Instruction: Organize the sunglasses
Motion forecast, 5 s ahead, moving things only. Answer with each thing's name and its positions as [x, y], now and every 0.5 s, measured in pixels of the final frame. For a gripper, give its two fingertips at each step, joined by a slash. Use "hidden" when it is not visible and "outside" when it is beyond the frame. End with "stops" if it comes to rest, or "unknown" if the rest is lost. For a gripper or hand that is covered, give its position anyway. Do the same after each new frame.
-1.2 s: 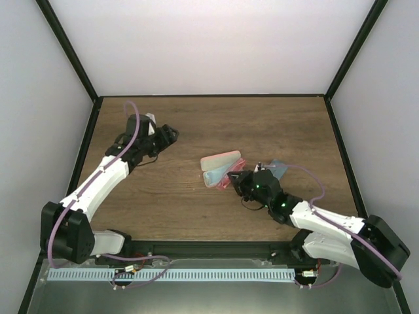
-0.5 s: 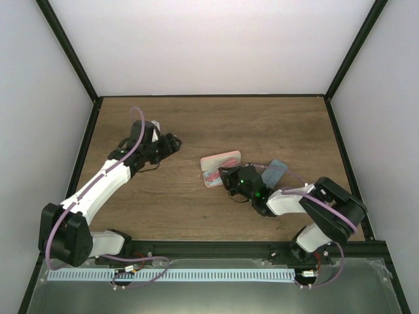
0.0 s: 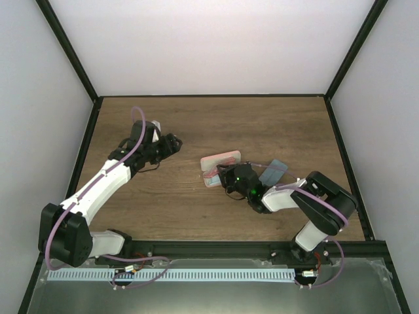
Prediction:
red sunglasses: [221, 169] [221, 173] [222, 176] [222, 176] [222, 176] [223, 175] [226, 174] stops
robot's left gripper: [169, 151]/[183, 142] [169, 151]/[183, 143] [170, 150]/[184, 142] [200, 175]/[206, 173] [206, 178]/[209, 177] [204, 183]/[204, 183] [210, 176]/[211, 176] [198, 177]/[208, 174] [204, 126]/[226, 125] [214, 135]/[230, 136] [211, 149]/[224, 150]
robot's right gripper: [218, 165]/[219, 170] [218, 164]/[220, 176] [218, 166]/[223, 178] [263, 158]/[263, 159] [255, 160]/[255, 160] [250, 165]/[250, 165] [250, 166]/[250, 166] [251, 163]/[251, 163] [253, 156]/[254, 157] [239, 188]/[239, 188] [226, 183]/[226, 183]

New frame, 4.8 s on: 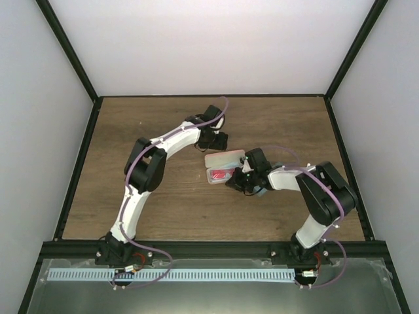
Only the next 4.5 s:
robot's left gripper: [212, 145]/[226, 146] [215, 149]/[226, 150] [213, 155]/[225, 155] [214, 157]/[226, 157] [216, 158]/[228, 158] [216, 160]/[228, 160] [220, 169]/[232, 170] [215, 168]/[234, 168] [210, 126]/[233, 125] [188, 131]/[210, 126]
robot's right gripper: [227, 184]/[227, 184] [225, 180]/[225, 180] [223, 179]/[223, 179] [225, 180]/[225, 180] [227, 180]/[228, 181] [225, 179]/[228, 181] [228, 175]/[236, 183] [248, 158]/[255, 165] [264, 152]/[281, 164] [259, 143]/[279, 153]

